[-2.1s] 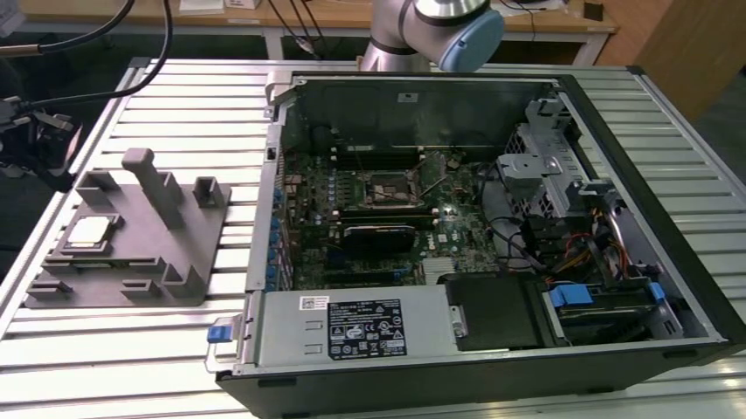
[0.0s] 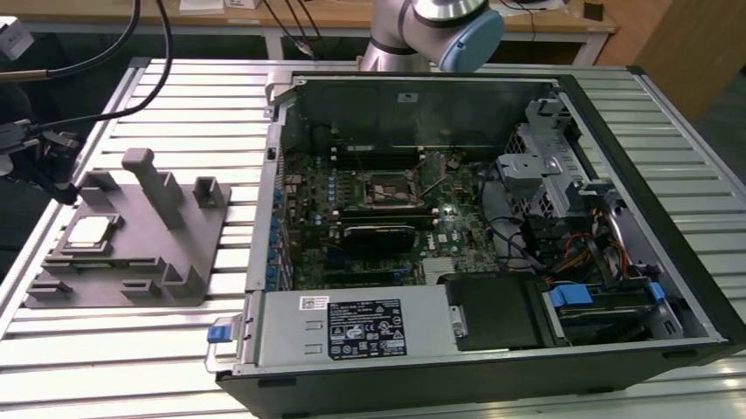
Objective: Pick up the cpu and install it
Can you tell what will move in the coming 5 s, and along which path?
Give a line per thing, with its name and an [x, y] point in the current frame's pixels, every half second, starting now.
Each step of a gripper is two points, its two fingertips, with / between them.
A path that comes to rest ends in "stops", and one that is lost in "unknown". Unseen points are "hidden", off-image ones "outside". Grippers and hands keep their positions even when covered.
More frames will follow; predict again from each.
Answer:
gripper: [72, 197]/[71, 197] [74, 199]/[73, 199] [76, 202]/[75, 202] [76, 206]/[75, 206] [73, 209]/[73, 209] [72, 213]/[72, 213] [73, 213]/[72, 213] [77, 214]/[76, 214] [79, 217]/[79, 217] [81, 220]/[81, 220] [82, 222]/[82, 222]

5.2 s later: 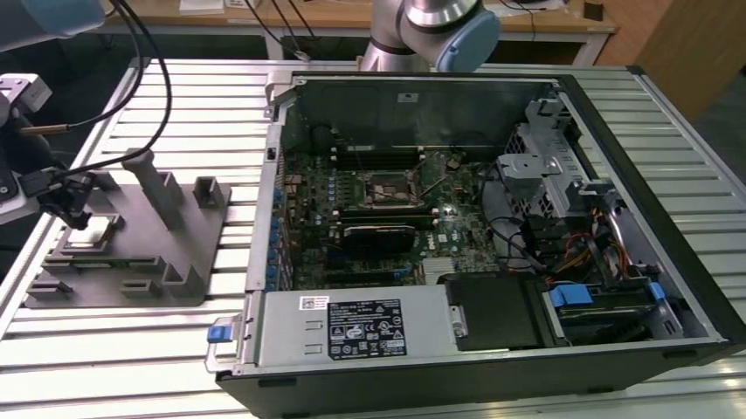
gripper: [83, 222]/[83, 222] [86, 222]/[85, 222] [87, 223]/[87, 223] [87, 223]/[87, 223] [90, 223]/[85, 224] [97, 223]/[77, 223] [103, 222]/[69, 223] stops

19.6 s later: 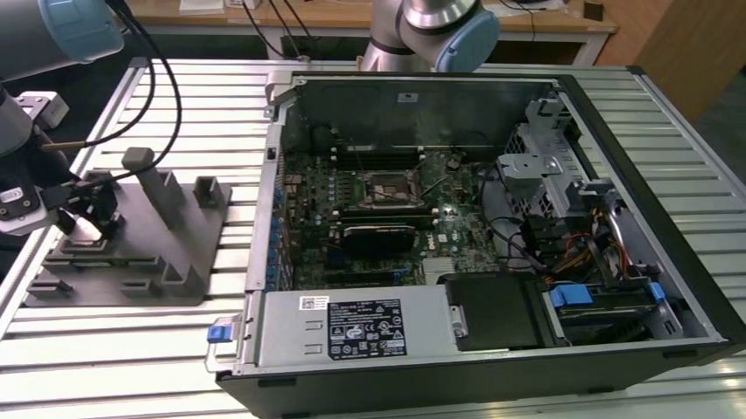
silver square CPU: [89, 228] [88, 227] [87, 227] [87, 226] [86, 226] [85, 224] [83, 222] [80, 220] [78, 218] stops
gripper: [109, 230]/[78, 229] [108, 228]/[76, 228] [108, 228]/[76, 228] [108, 228]/[76, 228] [108, 228]/[76, 228] [107, 227]/[75, 227] [105, 224]/[72, 224] [103, 222]/[70, 222] [101, 220]/[68, 220] stops

